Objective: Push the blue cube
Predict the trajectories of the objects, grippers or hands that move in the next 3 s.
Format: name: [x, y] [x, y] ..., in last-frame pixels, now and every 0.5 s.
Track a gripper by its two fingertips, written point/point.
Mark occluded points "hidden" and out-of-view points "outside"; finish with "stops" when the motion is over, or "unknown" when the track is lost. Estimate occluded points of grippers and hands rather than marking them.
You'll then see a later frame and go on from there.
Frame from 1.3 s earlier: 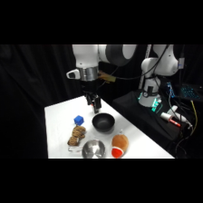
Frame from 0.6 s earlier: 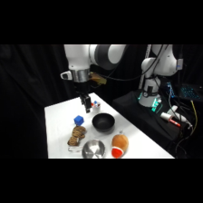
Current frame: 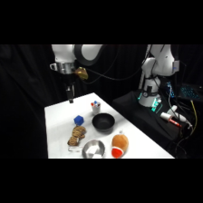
black robot gripper: [71, 102]/[69, 97] [72, 106]/[69, 102] [72, 110]/[68, 106] [74, 113]/[69, 111] [77, 117]/[72, 114] [77, 118]/[73, 115] [77, 111]/[72, 107]

